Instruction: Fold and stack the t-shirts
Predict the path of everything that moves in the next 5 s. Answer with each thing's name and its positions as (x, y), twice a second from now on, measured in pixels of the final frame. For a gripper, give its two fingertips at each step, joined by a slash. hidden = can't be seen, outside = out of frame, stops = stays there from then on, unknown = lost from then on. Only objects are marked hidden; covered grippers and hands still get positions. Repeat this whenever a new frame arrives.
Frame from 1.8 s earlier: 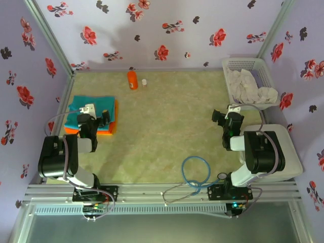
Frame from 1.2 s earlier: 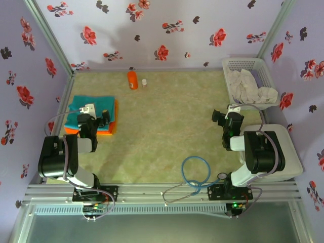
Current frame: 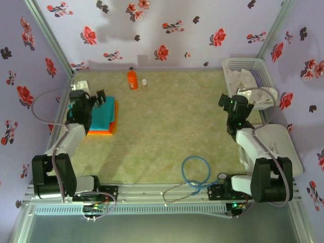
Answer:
white t-shirt: (249, 89) (249, 89) (249, 89) (249, 89) (249, 89) (248, 89) (246, 90) (235, 95) (210, 107) (184, 119) (175, 124)
robot's left gripper: (82, 95)/(100, 91) (91, 100)/(108, 97) (99, 108)/(117, 105) (100, 108)/(118, 106) (100, 108)/(118, 106) (101, 108)/(119, 106) (101, 109)/(119, 107) (102, 109)/(120, 107) (103, 116)/(120, 112) (106, 126)/(121, 122) (125, 130)/(139, 128)
robot's right gripper: (227, 96)/(245, 103) (233, 76)/(250, 86) (240, 82)/(253, 91) (235, 86)/(245, 94) (237, 94)/(238, 94) (247, 84)/(247, 84) (245, 84)/(245, 84) (247, 73)/(247, 73) (191, 92)/(191, 92) (148, 125)/(166, 119) (174, 116)/(189, 117)

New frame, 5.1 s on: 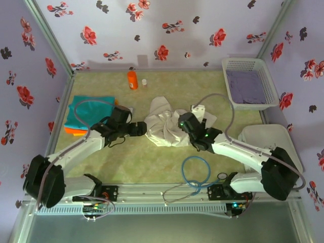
white t-shirt: (175, 124) (175, 124) (177, 125) (183, 126) (183, 128) (181, 130) (182, 121) (184, 112) (184, 107) (177, 114) (169, 120)
robot's left gripper: (130, 128)/(144, 127) (145, 120)/(160, 121) (144, 120)/(156, 122) (148, 121)/(161, 123) (159, 121)/(159, 121) (148, 128)/(148, 128) (145, 122)/(145, 122) (140, 96)/(140, 96) (144, 93)/(144, 93) (137, 94)/(137, 94) (125, 113)/(126, 113)
robot's right gripper: (184, 117)/(197, 119) (189, 132)/(192, 133) (212, 123)/(212, 123) (218, 134)/(218, 134) (218, 143)/(218, 143) (212, 144)/(212, 144) (210, 104)/(210, 104) (228, 84)/(228, 84) (243, 73)/(243, 73) (228, 58)/(228, 58) (196, 79)/(200, 80)

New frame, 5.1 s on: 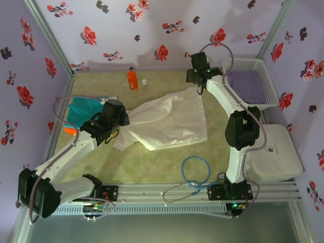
white t-shirt: (168, 120) (166, 121) (166, 121) (163, 121) (161, 120) (159, 118) (158, 117) (160, 115) (159, 118) (158, 120) (158, 121)
robot's left gripper: (122, 114)/(123, 114) (112, 121)/(125, 116) (111, 133)/(124, 129) (114, 138)/(127, 133) (118, 134)/(129, 130) (118, 134)/(129, 130) (115, 146)/(126, 142) (120, 144)/(128, 141) (124, 141)/(125, 141) (125, 138)/(125, 138) (125, 137)/(125, 137)
robot's right gripper: (192, 77)/(203, 78) (200, 122)/(216, 126) (198, 134)/(208, 138) (202, 134)/(202, 134) (206, 116)/(206, 116) (195, 97)/(195, 97) (189, 89)/(200, 96) (197, 108)/(205, 113) (196, 110)/(200, 112) (202, 113)/(202, 113) (198, 105)/(198, 105)

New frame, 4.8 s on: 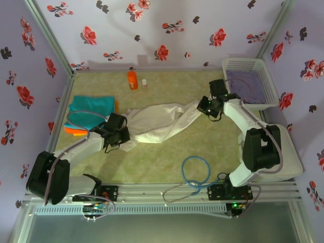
white t-shirt: (157, 121) (160, 121) (162, 120) (165, 119) (165, 119) (165, 119) (167, 121) (170, 124) (171, 128) (171, 135) (169, 138)
robot's left gripper: (125, 137)/(125, 137) (125, 137)/(125, 137) (126, 137)/(126, 137) (126, 138)/(126, 138) (120, 141)/(127, 139) (118, 147)/(125, 145) (124, 143)/(127, 142) (123, 141)/(123, 141) (117, 147)/(117, 147) (118, 163)/(118, 163) (112, 153)/(126, 148)
robot's right gripper: (201, 110)/(201, 110) (191, 95)/(194, 97) (195, 101)/(207, 107) (207, 117)/(214, 121) (202, 116)/(206, 119) (205, 119)/(205, 119) (210, 116)/(210, 116) (217, 120)/(217, 120) (229, 130)/(229, 130) (230, 142)/(233, 144) (220, 128)/(231, 137)

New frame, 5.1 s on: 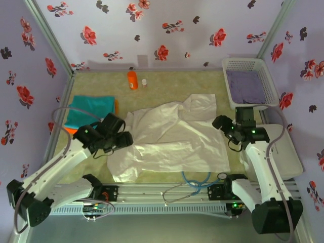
robot's left gripper: (115, 145)/(129, 141) (121, 121)/(132, 119) (127, 112)/(134, 111) (128, 114)/(128, 114) (125, 114)/(125, 114) (138, 137)/(138, 137) (136, 137)/(145, 138) (142, 106)/(148, 106) (151, 114)/(155, 115) (150, 111)/(150, 111) (130, 93)/(130, 93)
robot's right gripper: (217, 123)/(229, 134) (208, 115)/(219, 124) (201, 120)/(210, 128) (201, 122)/(210, 129) (208, 123)/(216, 131) stops

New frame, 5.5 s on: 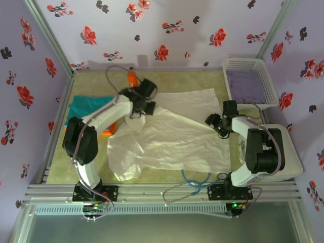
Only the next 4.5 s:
robot's left gripper: (147, 110)/(147, 110) (150, 129)/(159, 132) (136, 113)/(143, 111) (143, 117)/(146, 115) (141, 93)/(141, 93) (136, 78)/(136, 78) (136, 83)/(147, 89) (122, 113)/(133, 114) (128, 118)/(137, 117) (133, 118)/(134, 118)

